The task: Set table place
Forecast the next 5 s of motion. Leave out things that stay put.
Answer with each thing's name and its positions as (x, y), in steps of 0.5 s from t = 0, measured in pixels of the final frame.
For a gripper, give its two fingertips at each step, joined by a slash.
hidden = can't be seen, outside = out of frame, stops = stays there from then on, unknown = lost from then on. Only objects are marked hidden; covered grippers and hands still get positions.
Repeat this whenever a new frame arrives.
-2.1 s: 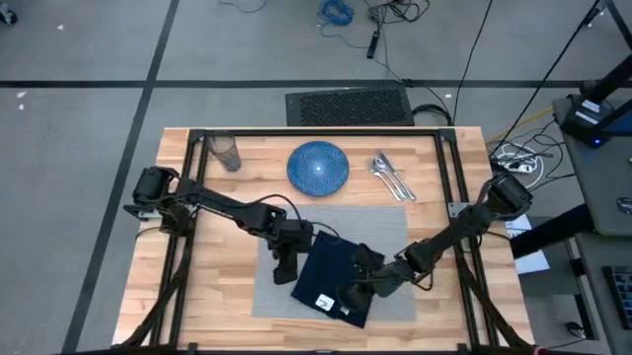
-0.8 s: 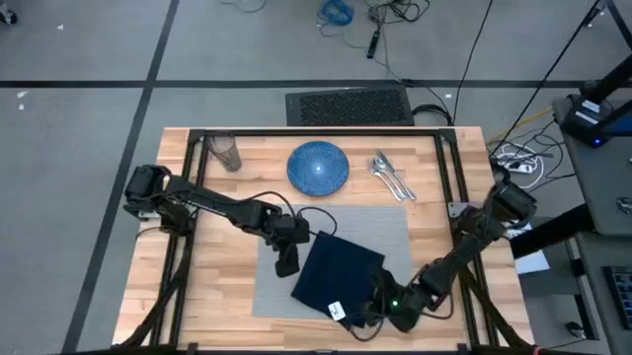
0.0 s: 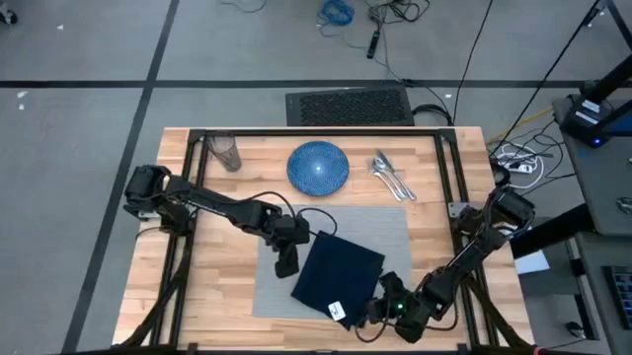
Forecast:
right gripper: (355, 317)/(360, 326) (353, 314)/(358, 324) (350, 313)/(354, 320) (358, 300)/(363, 307) (366, 287)/(371, 293) (373, 276)/(377, 282) (372, 277)/(376, 283) (375, 273)/(379, 280) (377, 265)/(382, 273) (374, 262)/(379, 270) (374, 261)/(378, 269)

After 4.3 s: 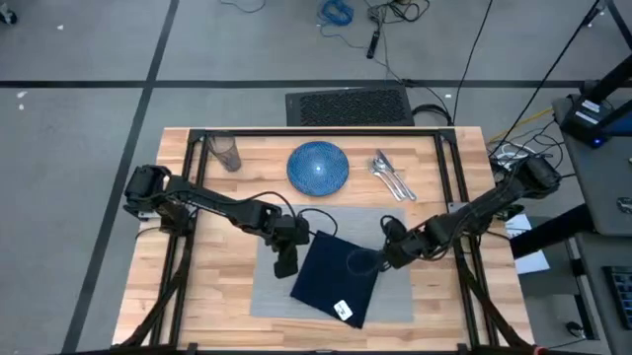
left gripper: (279, 277)/(294, 273) (288, 272)/(301, 268) (296, 267)/(308, 263) (302, 260)/(313, 256) (304, 250)/(315, 245) (304, 249)/(316, 244) (304, 252)/(316, 247) stops

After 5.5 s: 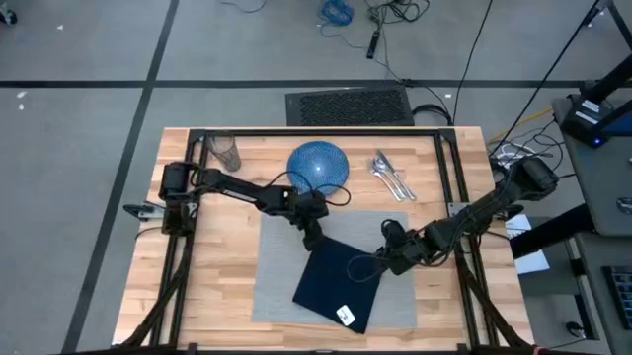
navy folded napkin: (340, 283) (342, 290) (344, 295) stops
gray placemat: (335, 267) (336, 274) (337, 279) stops
left gripper: (307, 250)/(319, 246) (304, 256)/(317, 251) (302, 262)/(315, 257) (302, 265)/(315, 260) (302, 269)/(315, 264) stops

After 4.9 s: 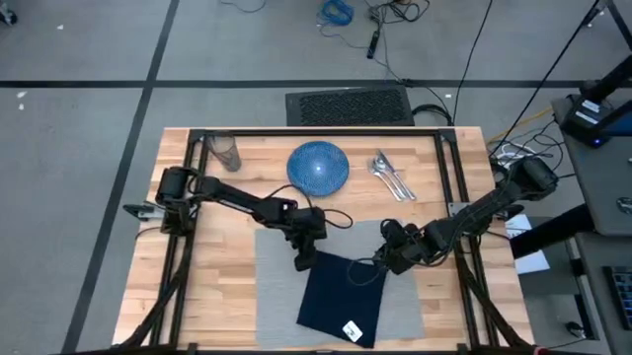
navy folded napkin: (344, 298) (343, 297) (343, 296) (343, 296) (343, 295) (343, 294) (344, 295) (341, 293) (337, 288) (334, 284) (334, 284)
left gripper: (299, 271)/(312, 266) (302, 268)/(315, 263) (303, 264)/(316, 259) (303, 262)/(316, 258) (303, 266)/(315, 262) (303, 270)/(315, 266) (304, 275)/(316, 270) (303, 274)/(315, 270) (299, 269)/(311, 267) (300, 260)/(311, 257) (299, 256)/(310, 252)
right gripper: (375, 261)/(379, 269) (376, 262)/(380, 270) (376, 263)/(381, 271) (376, 263)/(381, 271) (376, 263)/(381, 271) (376, 263)/(381, 271) (376, 263)/(381, 271) (377, 264)/(382, 272) (377, 266)/(382, 273) (377, 266)/(382, 274) (371, 276)/(379, 281)

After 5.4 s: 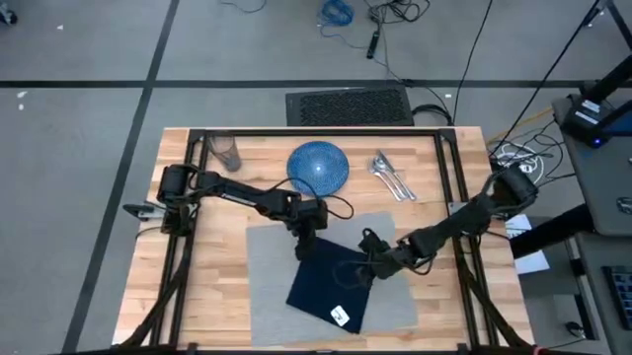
left gripper: (299, 260)/(311, 256) (300, 260)/(313, 256) (300, 260)/(313, 256) (300, 259)/(313, 256) (301, 259)/(313, 256) (301, 266)/(313, 263) (288, 289)/(301, 288) (279, 288)/(293, 287) (278, 288)/(291, 287) (255, 295)/(272, 292) (252, 286)/(269, 284)
right gripper: (359, 281)/(368, 286) (350, 275)/(360, 280) (351, 289)/(361, 294) (356, 307)/(368, 313) (362, 318)/(374, 324) (359, 318)/(371, 323) (356, 317)/(368, 322) (363, 323)/(376, 330) (358, 307)/(368, 313) (363, 292)/(370, 299) (366, 306)/(374, 313)

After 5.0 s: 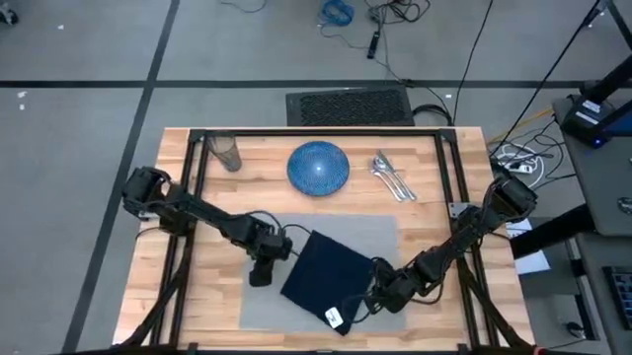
left gripper: (252, 286)/(269, 284) (271, 284)/(285, 280) (285, 287)/(298, 280) (290, 292)/(301, 284) (292, 302)/(303, 294) (295, 315)/(306, 305) (297, 328)/(309, 317) stops
right gripper: (366, 306)/(374, 313) (354, 290)/(364, 296) (350, 269)/(362, 273) (353, 253)/(365, 257) (353, 248)/(365, 253) (353, 248)/(366, 253) (354, 248)/(367, 253) (349, 241)/(362, 247) (344, 236)/(357, 243) (344, 239)/(357, 245) (344, 242)/(357, 248)

